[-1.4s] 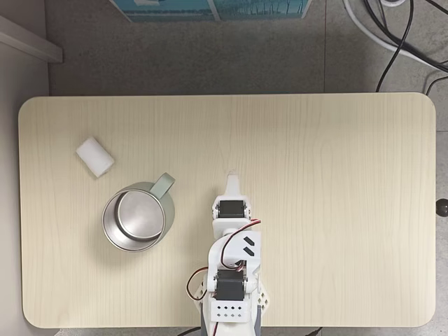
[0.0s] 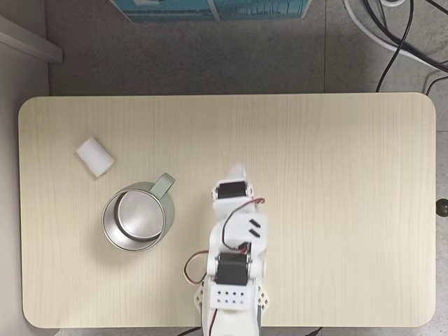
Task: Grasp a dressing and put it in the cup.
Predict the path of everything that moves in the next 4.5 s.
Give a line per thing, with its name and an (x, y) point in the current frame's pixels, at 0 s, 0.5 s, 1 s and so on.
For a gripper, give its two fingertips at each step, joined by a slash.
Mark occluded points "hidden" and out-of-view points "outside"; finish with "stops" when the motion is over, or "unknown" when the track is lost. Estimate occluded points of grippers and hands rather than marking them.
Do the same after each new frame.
white gauze dressing roll: (94, 157) (94, 157) (94, 157) (94, 157) (94, 156) (94, 156) (85, 163) (101, 196) hidden hidden
white robot gripper: (238, 162)/(237, 169) (170, 136)/(176, 144) (140, 145)/(131, 155) (109, 153)/(87, 167) (106, 152)/(87, 166) (103, 152)/(87, 164) (95, 160)/(78, 171) (112, 194)/(95, 204) (130, 215)/(111, 226) (144, 225)/(122, 237)

